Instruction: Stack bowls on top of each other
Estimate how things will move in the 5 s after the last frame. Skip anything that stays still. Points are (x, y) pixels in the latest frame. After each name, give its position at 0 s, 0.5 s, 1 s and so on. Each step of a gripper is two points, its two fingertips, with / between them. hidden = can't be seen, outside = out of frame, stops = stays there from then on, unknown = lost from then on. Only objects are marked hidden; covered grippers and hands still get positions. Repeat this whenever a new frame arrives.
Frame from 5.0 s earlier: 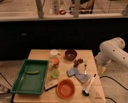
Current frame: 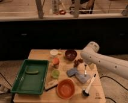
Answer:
robot's right gripper: (92, 69)/(83, 58) (90, 67)/(81, 57) (89, 66)/(80, 56) (88, 64)/(79, 55) (87, 63)/(78, 54) (86, 63)/(77, 54) (85, 63)/(76, 54) (85, 63)/(76, 55) (84, 64)/(75, 55) (84, 64)/(75, 56) (84, 65)/(75, 56)

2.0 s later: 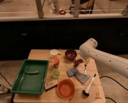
robot's right gripper: (87, 63)/(78, 54) (86, 63)/(77, 54) (85, 63)/(76, 54) (85, 63)/(76, 55) (84, 64)/(75, 55) (84, 64)/(75, 56) (84, 65)/(75, 56) (84, 65)/(75, 57) (84, 65)/(75, 57) (84, 65)/(75, 57) (83, 63)/(73, 56)

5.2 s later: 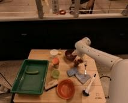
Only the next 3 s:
robot's right gripper: (83, 61)/(73, 56) (82, 58)/(71, 55) (82, 58)/(71, 56) (79, 58)/(72, 57) (76, 59)/(75, 59) (76, 58)/(75, 58) (77, 57)/(76, 57)

